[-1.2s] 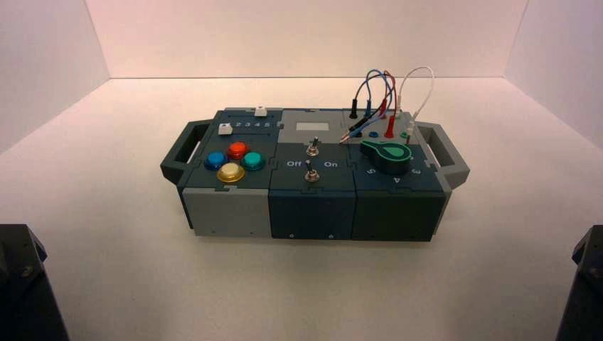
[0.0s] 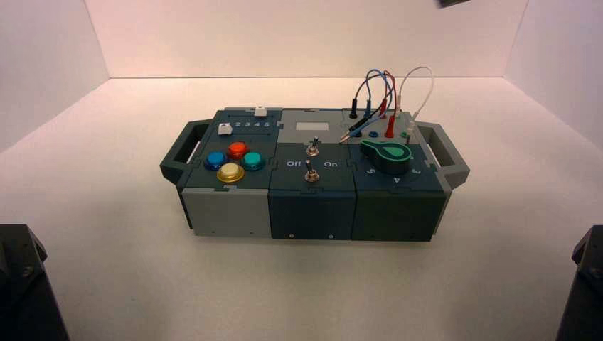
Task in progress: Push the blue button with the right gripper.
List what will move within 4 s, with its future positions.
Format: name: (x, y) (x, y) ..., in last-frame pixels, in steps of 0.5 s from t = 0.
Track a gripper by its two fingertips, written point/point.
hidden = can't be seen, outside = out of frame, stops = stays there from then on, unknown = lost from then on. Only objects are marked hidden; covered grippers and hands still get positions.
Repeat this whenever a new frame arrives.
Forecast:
robot's left gripper: outside outside outside (78, 4)/(78, 4) stops
robot's right gripper: outside (331, 37)/(331, 37) (245, 95)/(246, 95) (204, 138)/(205, 138) (206, 150)/(206, 150) (219, 143)/(219, 143) (216, 156)/(216, 156) (217, 153)/(217, 153) unknown

